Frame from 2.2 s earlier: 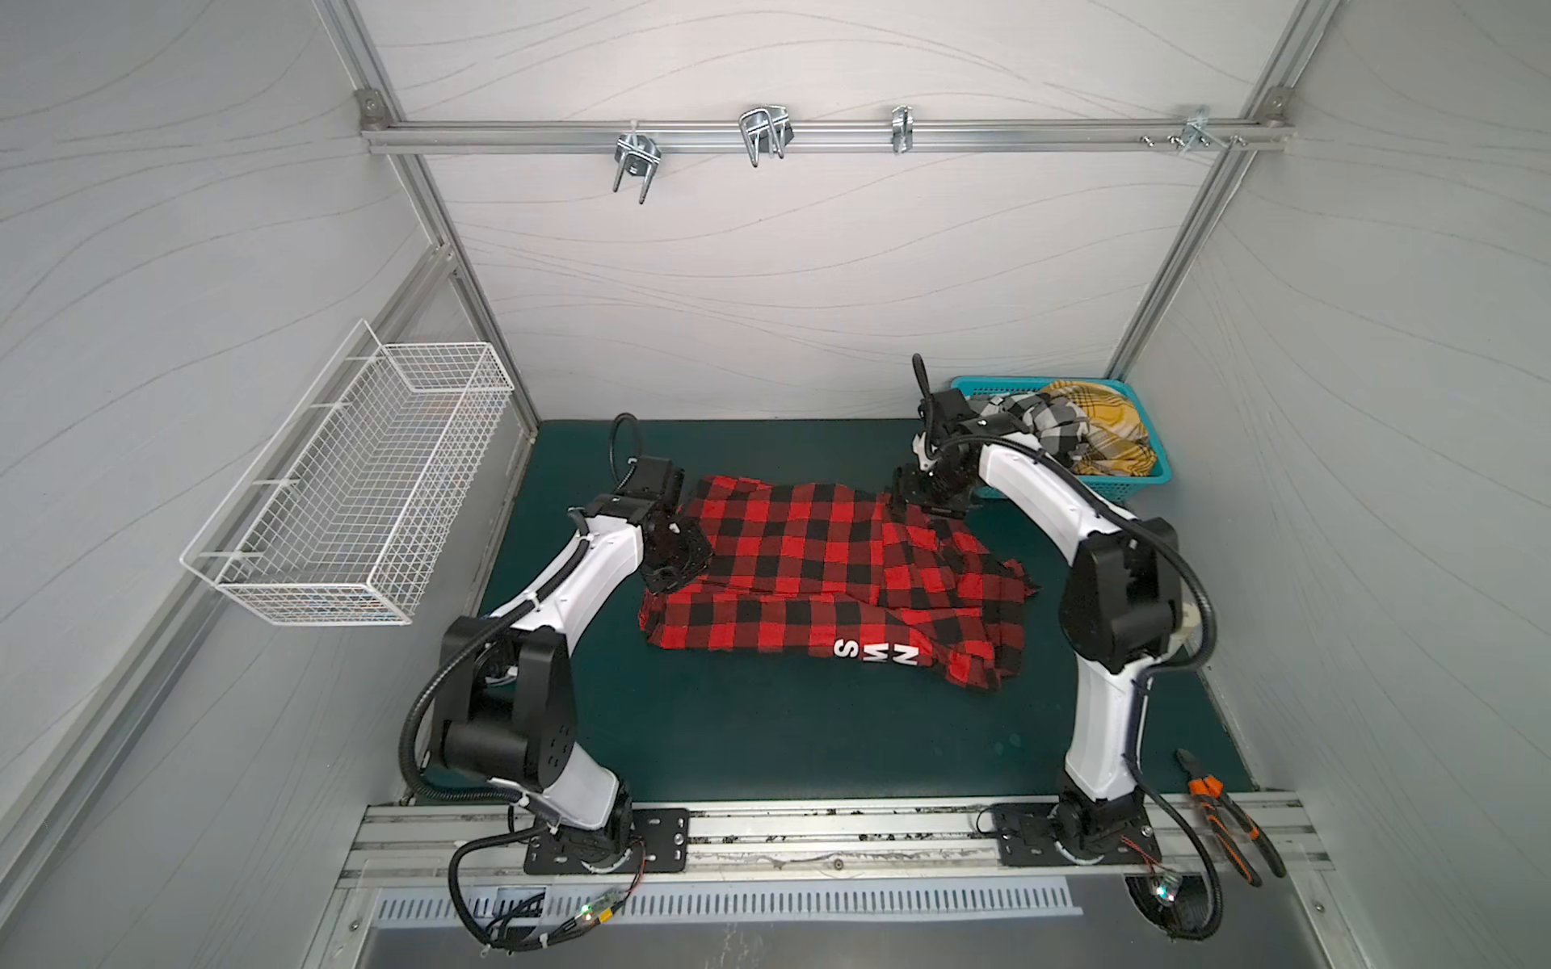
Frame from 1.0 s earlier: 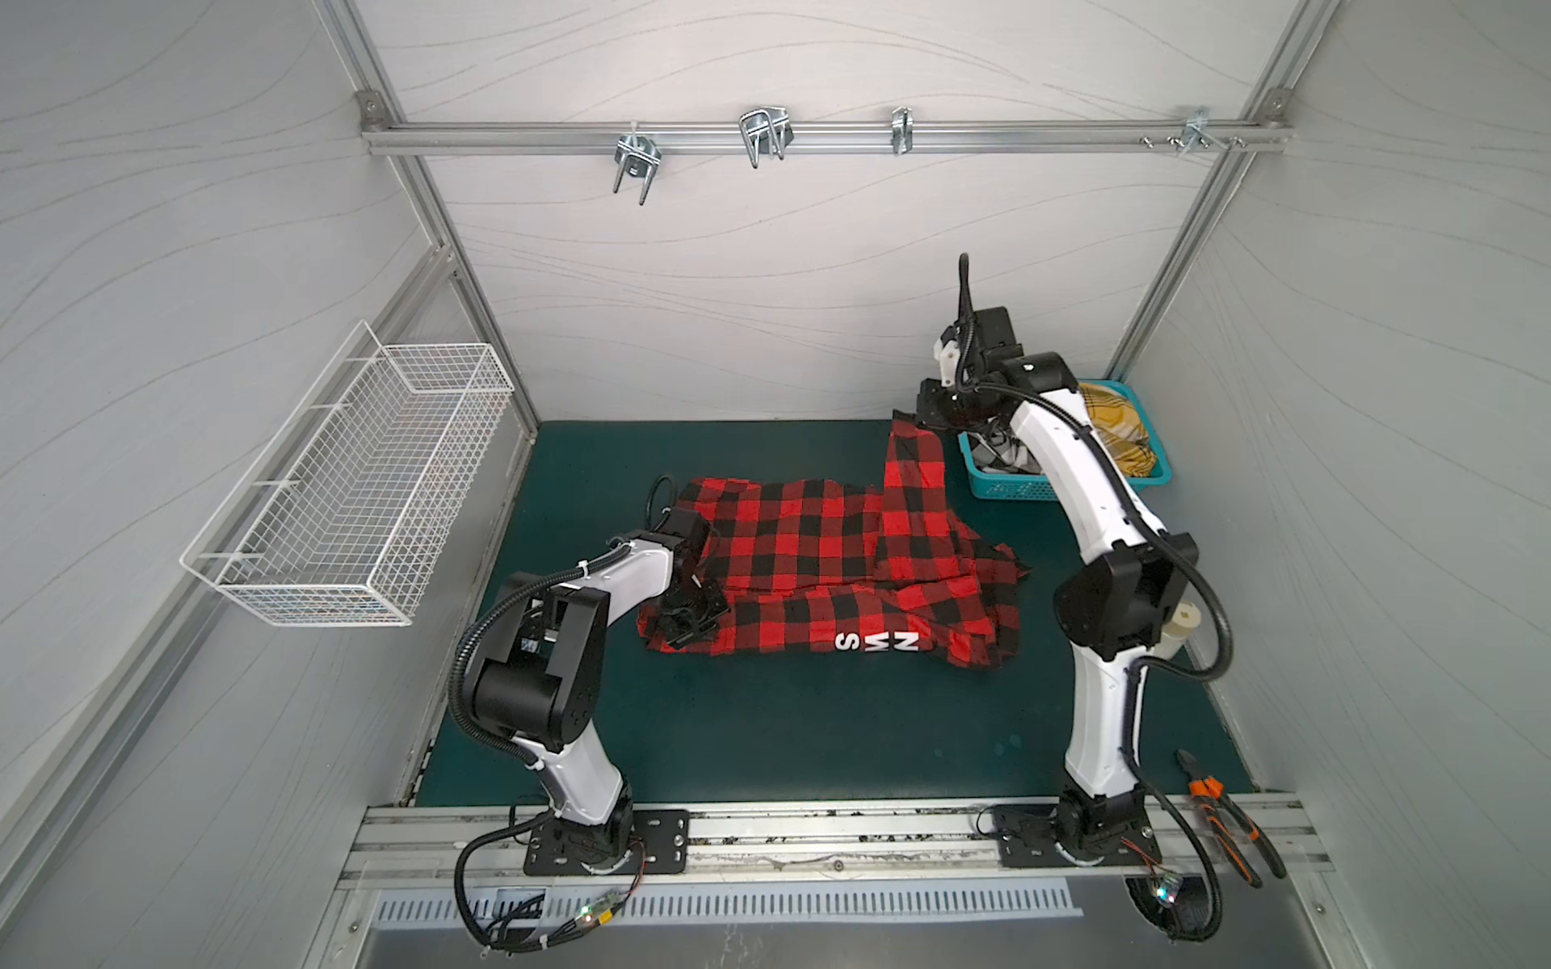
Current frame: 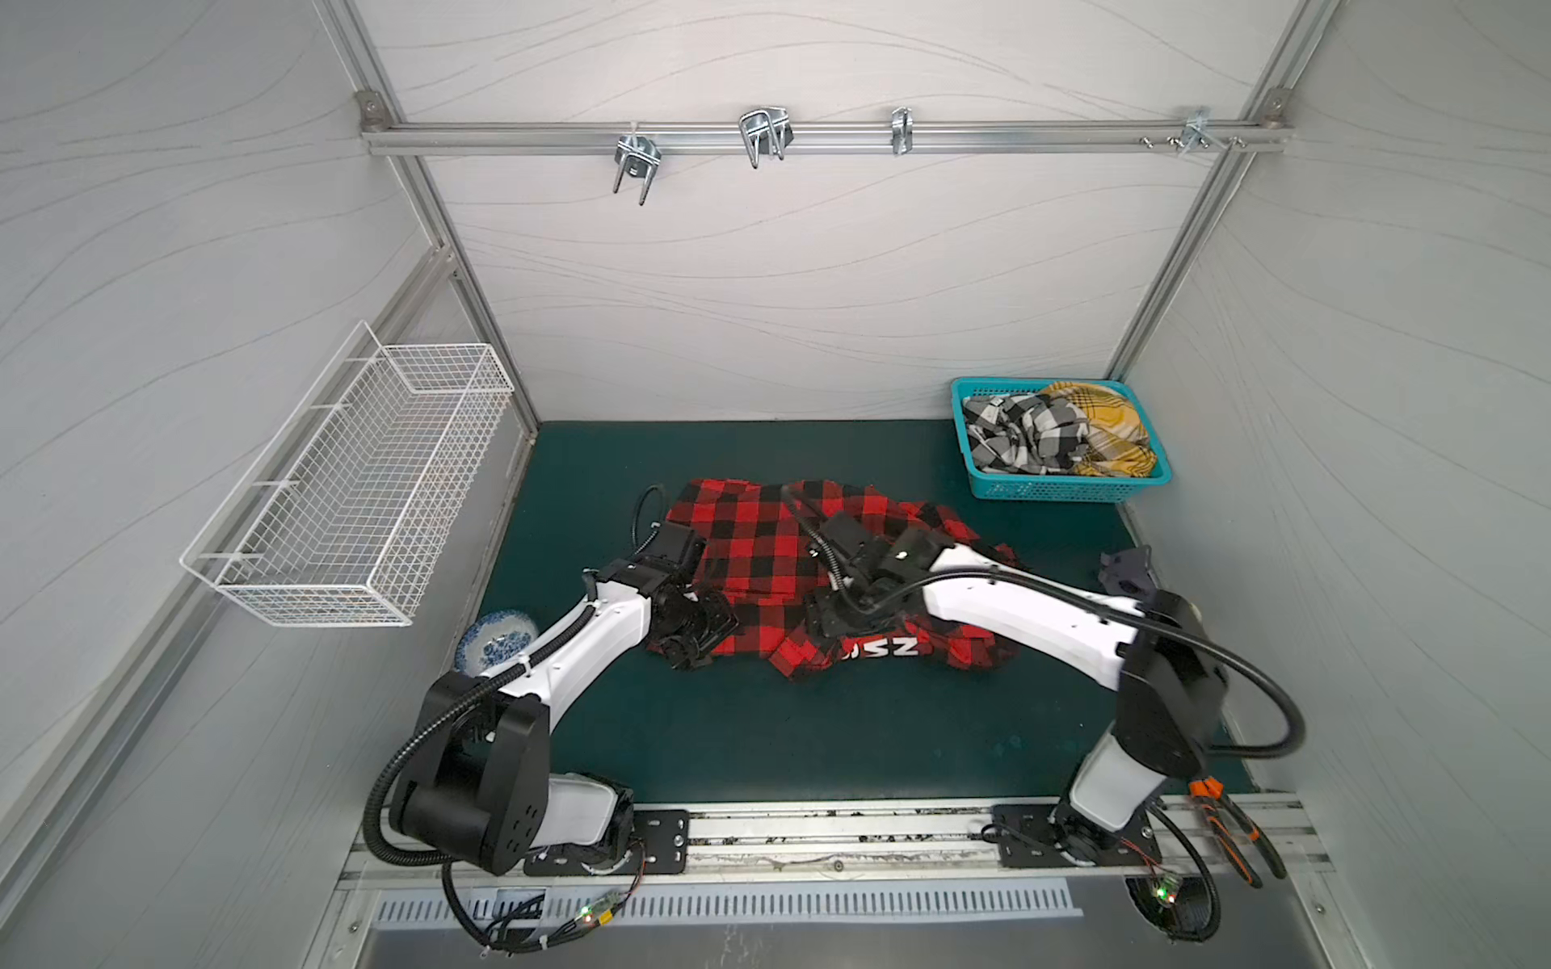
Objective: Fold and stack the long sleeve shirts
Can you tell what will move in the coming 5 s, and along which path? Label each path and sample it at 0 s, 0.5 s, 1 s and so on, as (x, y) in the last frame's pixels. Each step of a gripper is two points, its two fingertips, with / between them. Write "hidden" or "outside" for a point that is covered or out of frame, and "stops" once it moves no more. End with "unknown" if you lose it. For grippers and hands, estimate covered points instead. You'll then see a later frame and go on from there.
left gripper: (691, 664)/(729, 637) (749, 690)/(790, 661) (761, 684)/(801, 657) (766, 669)/(806, 643) (761, 640)/(802, 615) (698, 560)/(716, 549) (668, 587)/(701, 568) (644, 600)/(683, 573) (639, 614)/(677, 584) (630, 603)/(666, 572) (636, 613)/(675, 584)
right gripper: (817, 627)/(831, 637) (931, 601)/(965, 618) (925, 608)/(962, 627) (920, 611)/(960, 631) (919, 606)/(960, 627) (926, 604)/(968, 627) (953, 612)/(989, 638) (972, 618)/(1006, 647) stops

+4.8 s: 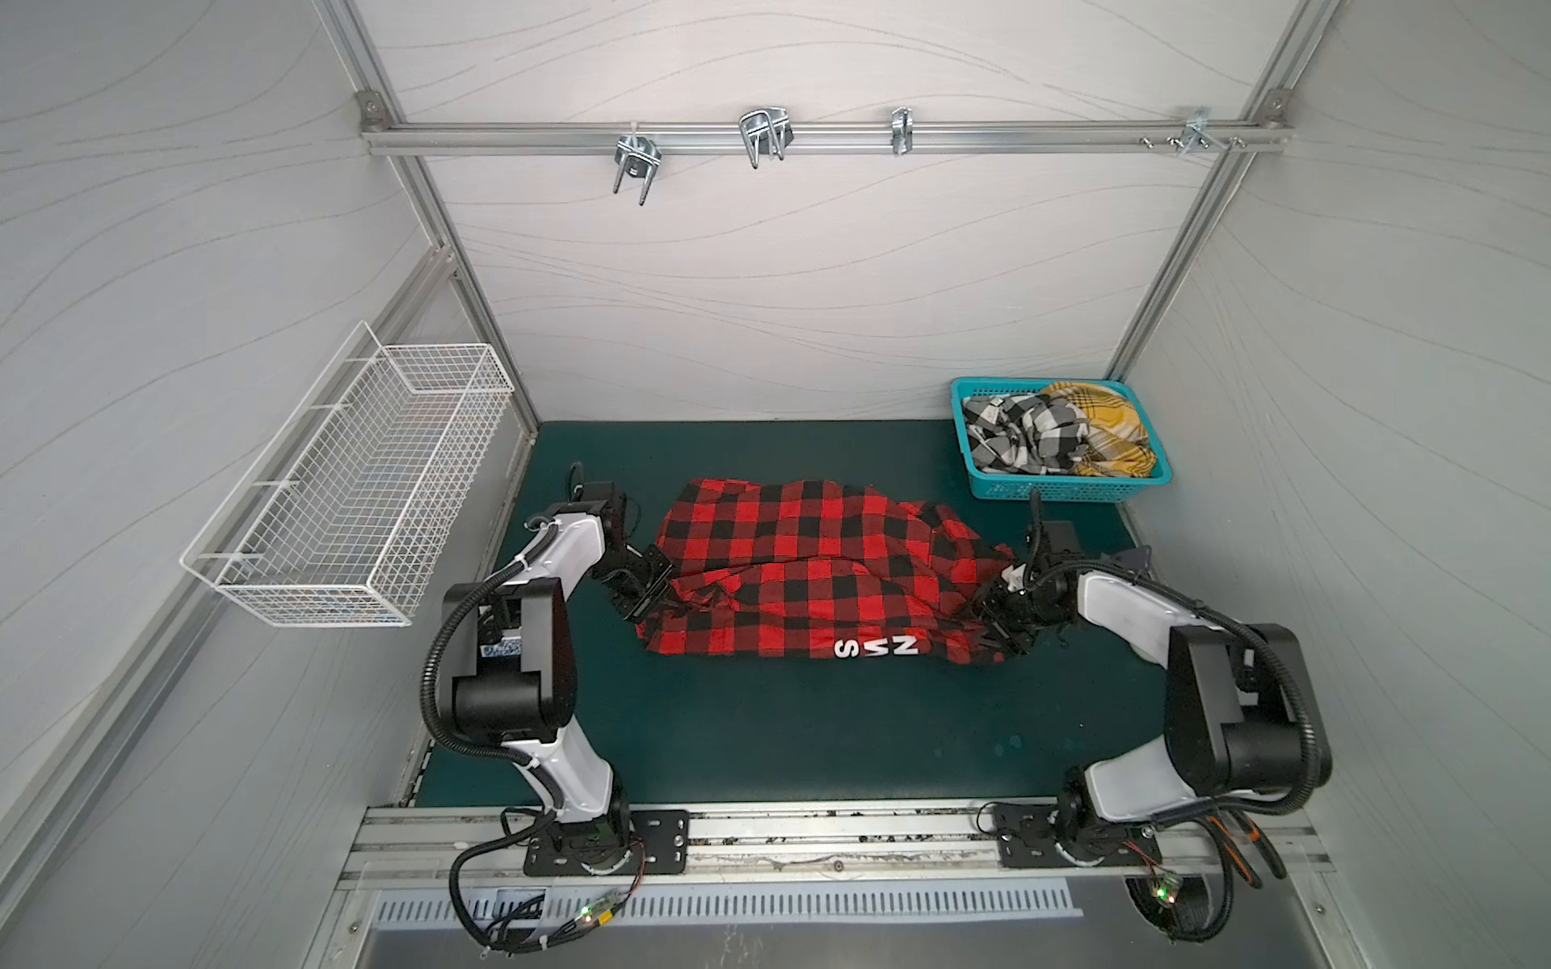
red and black plaid shirt: (824, 574) (824, 574) (824, 574) (824, 574) (824, 574) (824, 574) (823, 576) (818, 591) (812, 618) stops
left gripper: (640, 618)/(679, 589) (629, 605)/(668, 576) (649, 626)/(690, 595) (653, 614)/(694, 583) (647, 602)/(686, 573) (646, 629)/(687, 600) (663, 604)/(704, 575) (652, 632)/(694, 603) (637, 601)/(678, 572) (641, 532)/(683, 506) (639, 538)/(677, 512)
right gripper: (979, 620)/(1013, 649) (979, 618)/(1013, 647) (979, 618)/(1013, 647) (979, 618)/(1013, 647) (978, 617)/(1012, 646) (968, 606)/(1003, 634) (935, 590)/(976, 611) (915, 629)/(955, 647) (929, 592)/(975, 613) (958, 537)/(1002, 567) (956, 540)/(1000, 571)

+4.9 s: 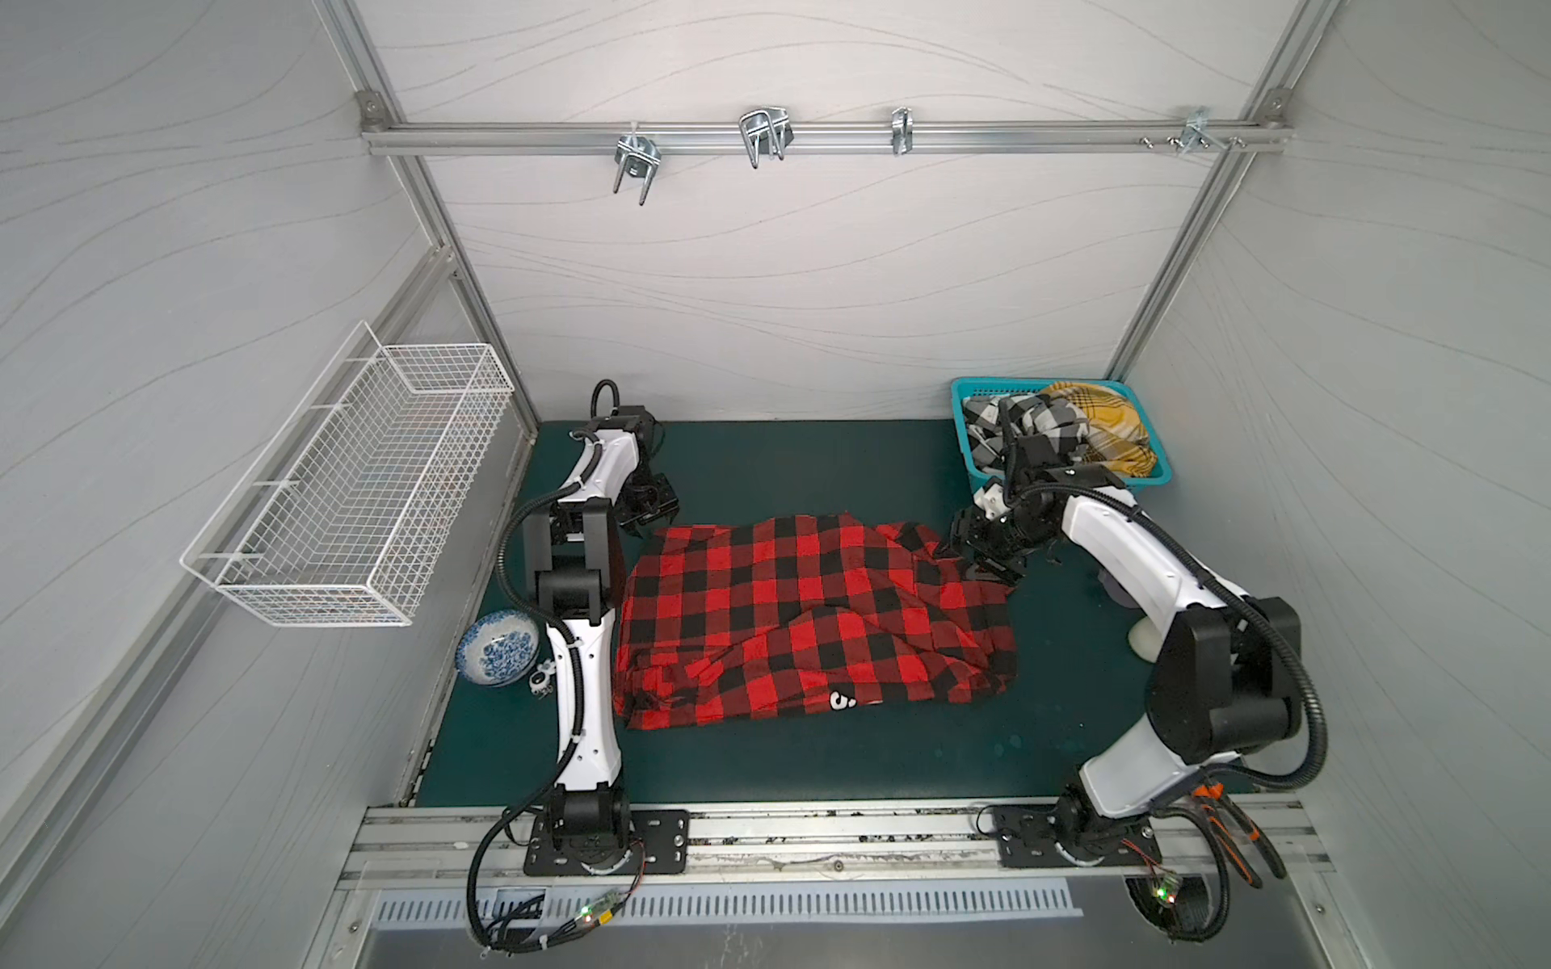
left gripper: (637, 535)/(676, 511) (642, 545)/(679, 516) (638, 560)/(677, 531) (642, 581)/(681, 552) (646, 596)/(685, 567) (649, 600)/(687, 571) (650, 601)/(688, 572) (640, 546)/(677, 517) stops
right gripper: (955, 547)/(999, 579) (960, 518)/(1003, 550) (941, 508)/(984, 531) (981, 524)/(1025, 550) (996, 554)/(1035, 578) (989, 517)/(1010, 530) (998, 386)/(1008, 395) (942, 405)/(956, 417) (922, 470)/(957, 489) (916, 504)/(955, 517) (906, 499)/(943, 511)

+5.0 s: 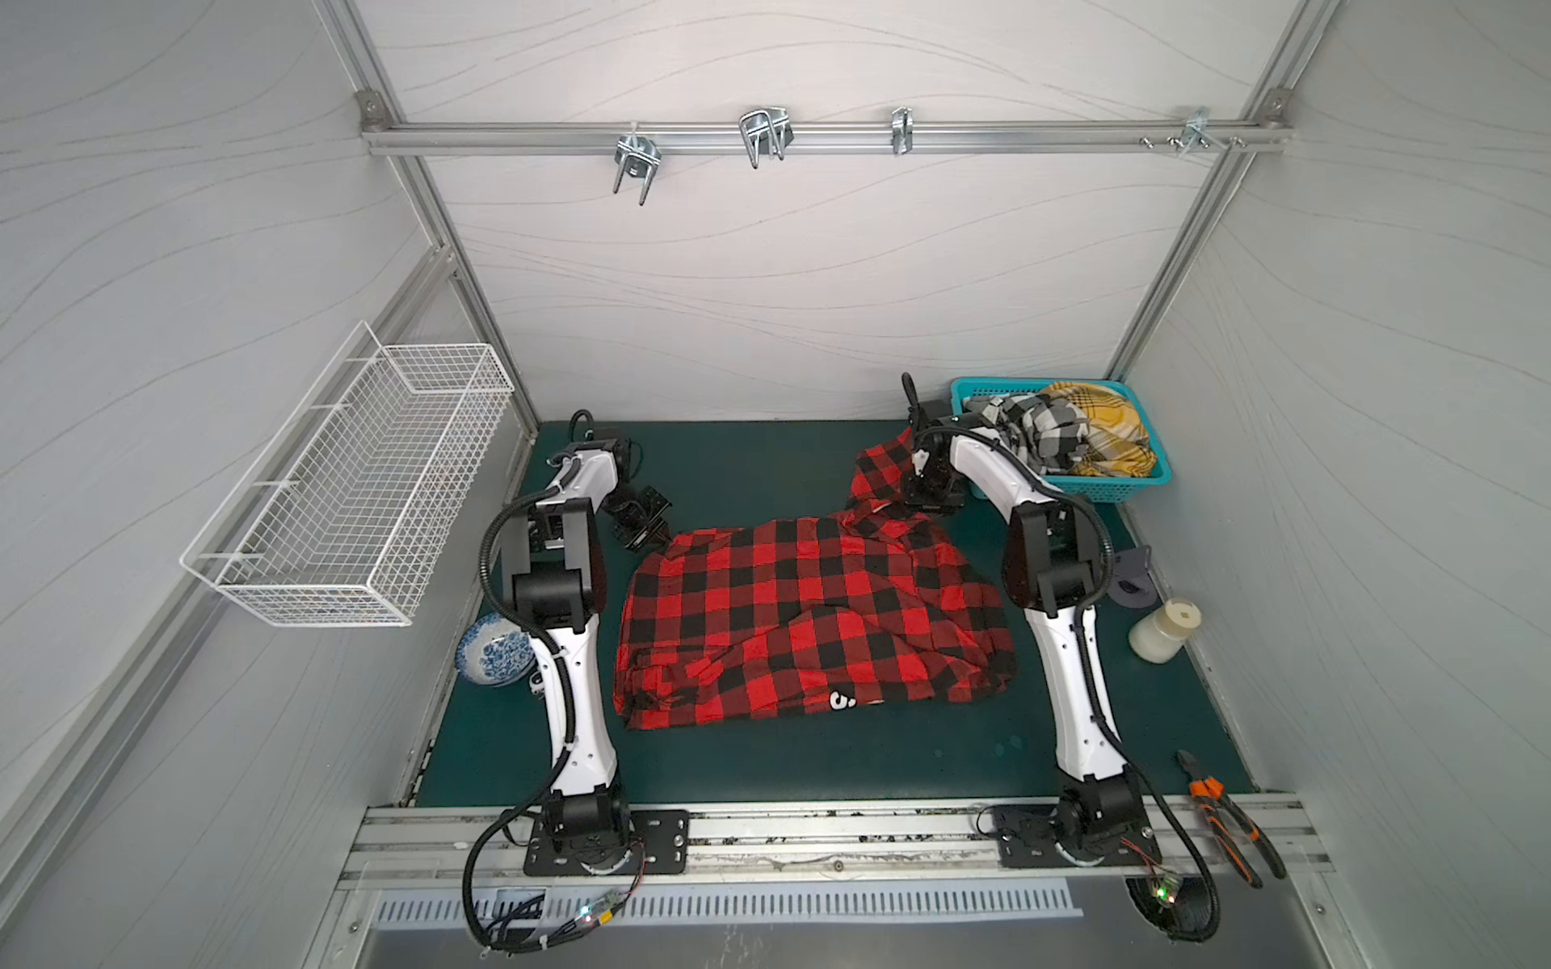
left gripper: (637, 550)/(671, 523) (652, 540)/(664, 533) (659, 535)/(671, 528) (657, 526)/(669, 519) (654, 528)/(666, 521) (637, 613)/(650, 603) (626, 626)/(660, 589) (631, 598)/(672, 567) (647, 618)/(688, 589) stops
right gripper: (906, 499)/(943, 511) (914, 501)/(928, 509) (916, 477)/(931, 484) (927, 502)/(942, 510) (940, 501)/(955, 509) (960, 574)/(974, 581) (953, 555)/(988, 575) (945, 502)/(987, 528) (931, 480)/(967, 506) (929, 481)/(963, 505) (913, 494)/(946, 518)

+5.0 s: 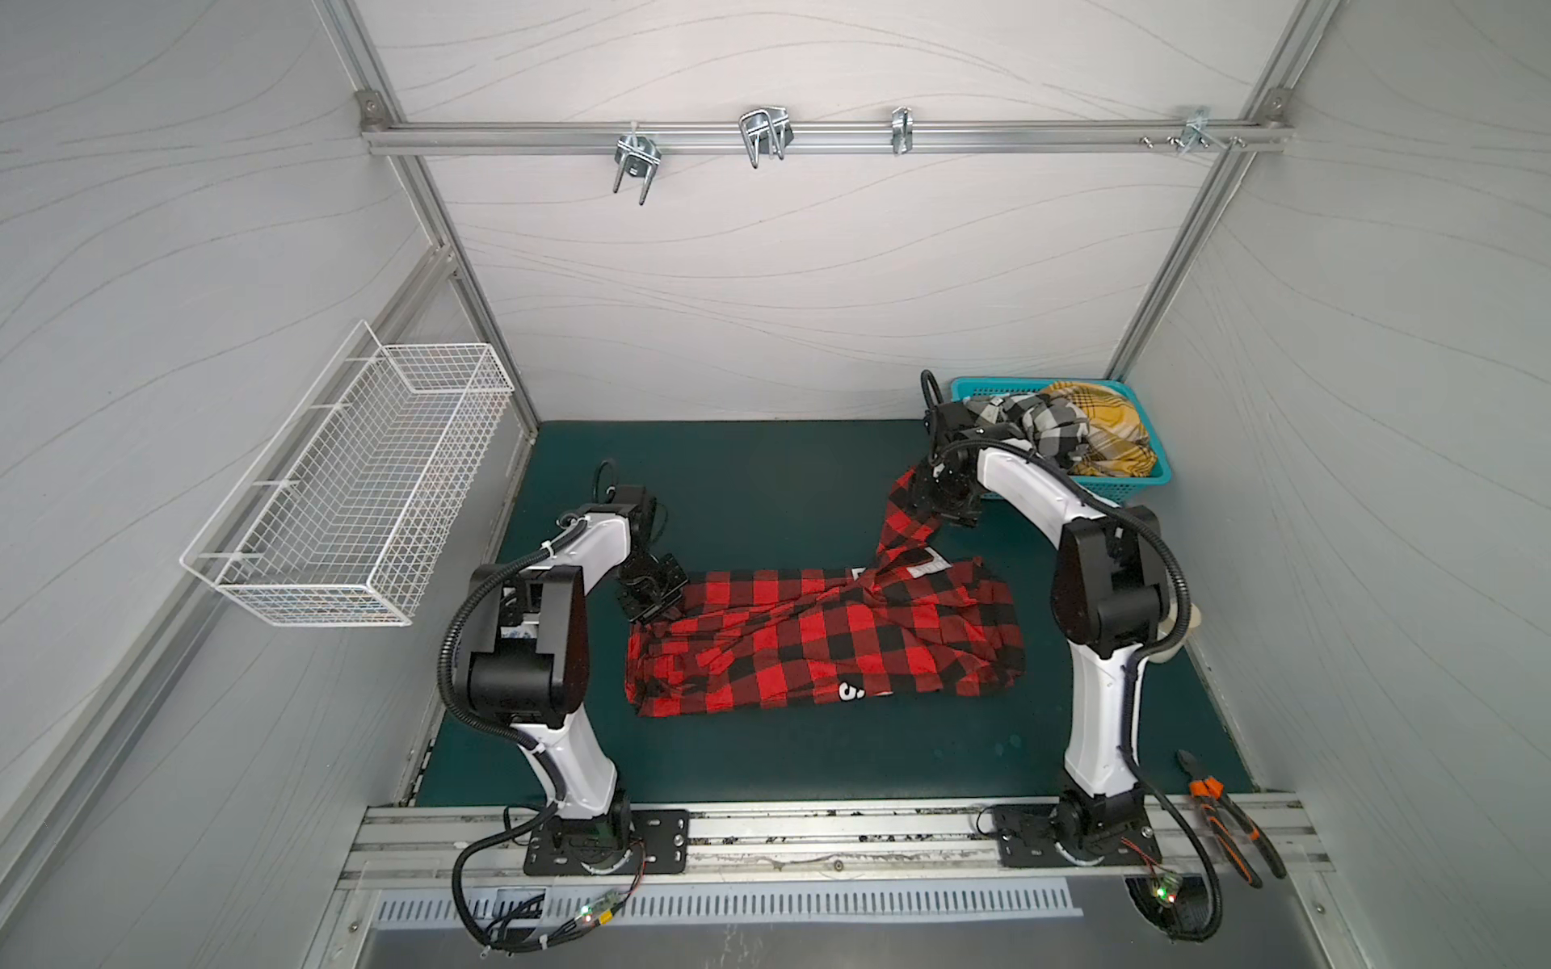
left gripper: (647, 620)/(686, 591) (647, 620)/(686, 591) (649, 622)/(688, 593) (650, 623)/(688, 594) (676, 587)/(718, 567) (693, 578)/(738, 564) (698, 570)/(744, 556) (781, 567)/(821, 555) (836, 582)/(870, 561) (879, 604)/(906, 570) (815, 561)/(834, 539)
right gripper: (914, 494)/(948, 518) (909, 497)/(931, 512) (898, 501)/(913, 509) (841, 593)/(860, 605) (878, 578)/(910, 595) (902, 546)/(928, 559) (910, 516)/(925, 526) (906, 521)/(920, 529) (909, 525)/(923, 532) (915, 528)/(929, 535) (932, 530)/(962, 551)

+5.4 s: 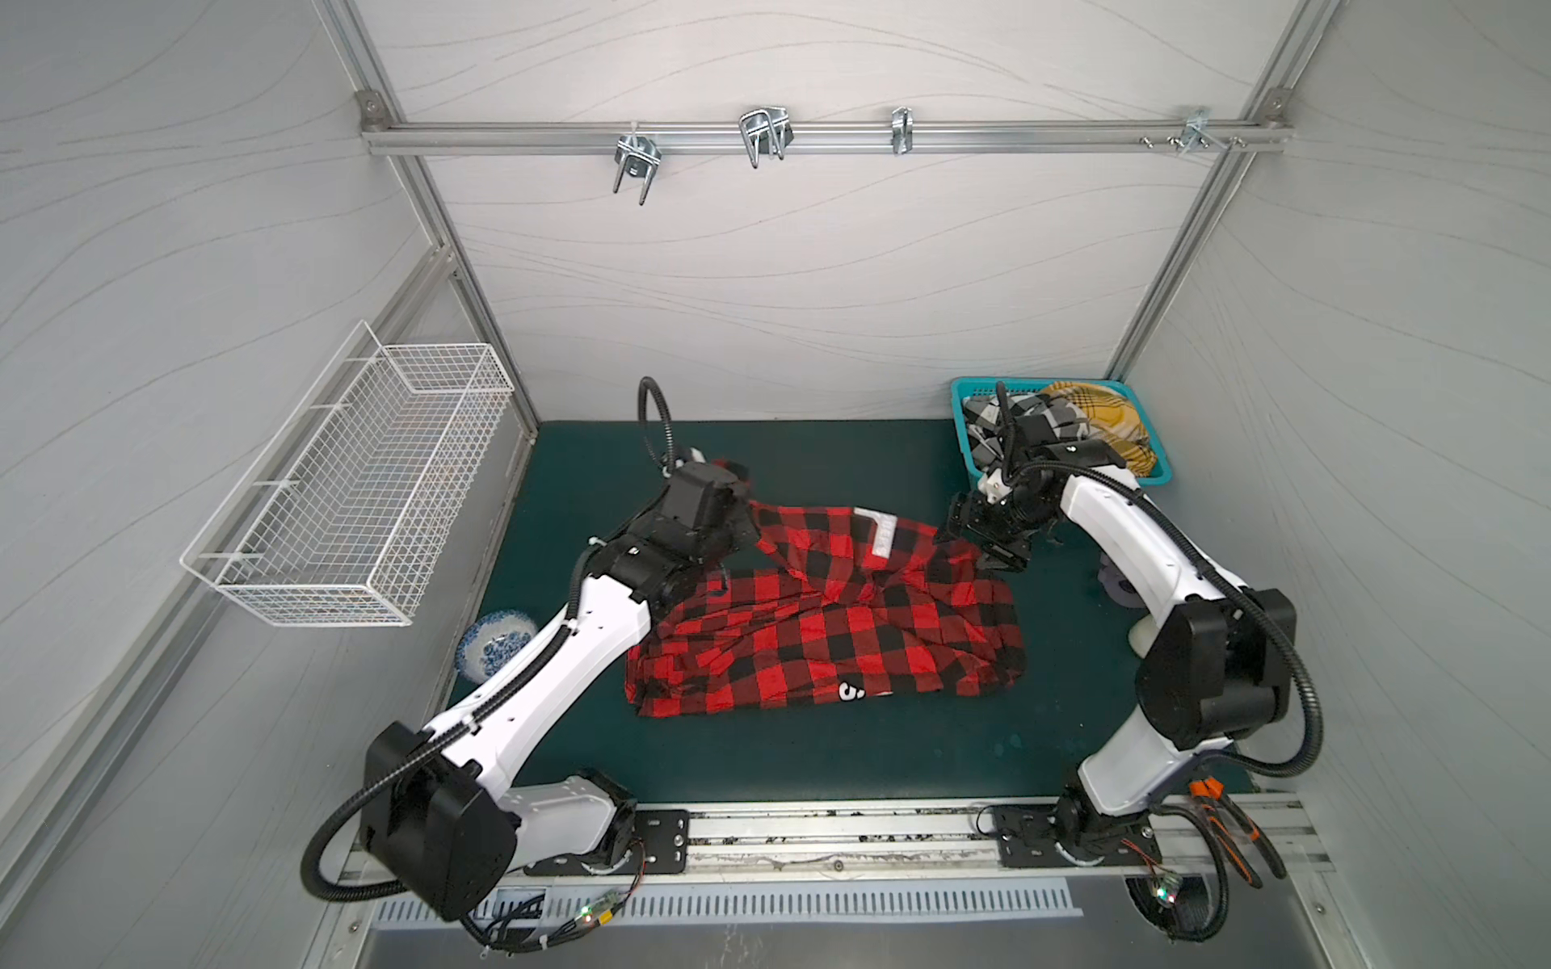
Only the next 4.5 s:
red and black plaid shirt: (826, 613) (826, 626) (826, 632) (826, 632) (826, 630) (824, 626) (823, 626) (824, 635) (825, 643) (824, 648)
left gripper: (732, 516)/(744, 506) (687, 599)/(704, 586) (664, 649)/(708, 618) (679, 630)/(705, 612) (695, 583)/(710, 573) (712, 518)/(727, 509) (703, 534)/(718, 524) (673, 585)/(688, 574) (665, 611)/(680, 599) (660, 623)/(675, 611)
right gripper: (952, 533)/(996, 564) (944, 568)/(986, 594) (940, 589)/(981, 613) (940, 593)/(981, 616) (938, 584)/(978, 606) (930, 552)/(965, 572) (927, 548)/(951, 562) (934, 574)/(951, 583) (941, 584)/(958, 594) (945, 597)/(962, 606)

